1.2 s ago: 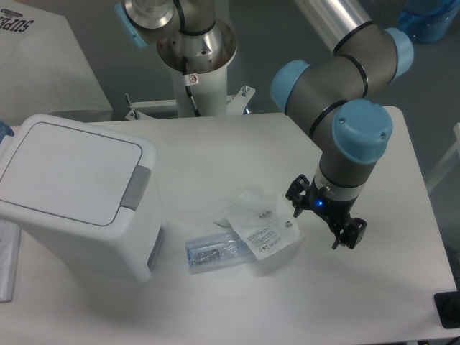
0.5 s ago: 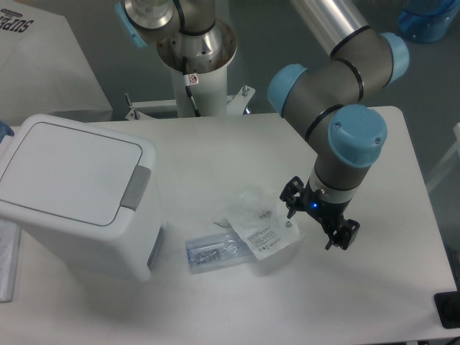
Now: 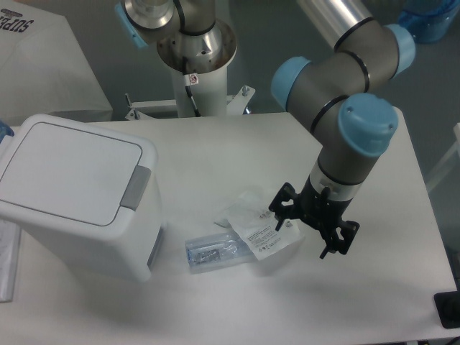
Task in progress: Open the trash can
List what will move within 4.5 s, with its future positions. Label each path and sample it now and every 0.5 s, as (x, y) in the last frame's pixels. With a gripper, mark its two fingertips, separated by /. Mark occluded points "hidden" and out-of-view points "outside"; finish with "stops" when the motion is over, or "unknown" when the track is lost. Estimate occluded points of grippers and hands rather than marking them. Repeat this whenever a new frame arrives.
white trash can lid: (70, 172) (70, 172) (70, 172) (70, 172) (70, 172) (70, 172) (70, 172) (70, 172) (57, 164) (20, 139)
gripper: (318, 264)/(275, 239) (279, 265)/(228, 245) (218, 228)/(168, 204) (192, 230)/(143, 204) (187, 232)/(138, 206) (184, 230)/(135, 205) (178, 233)/(129, 207) stops

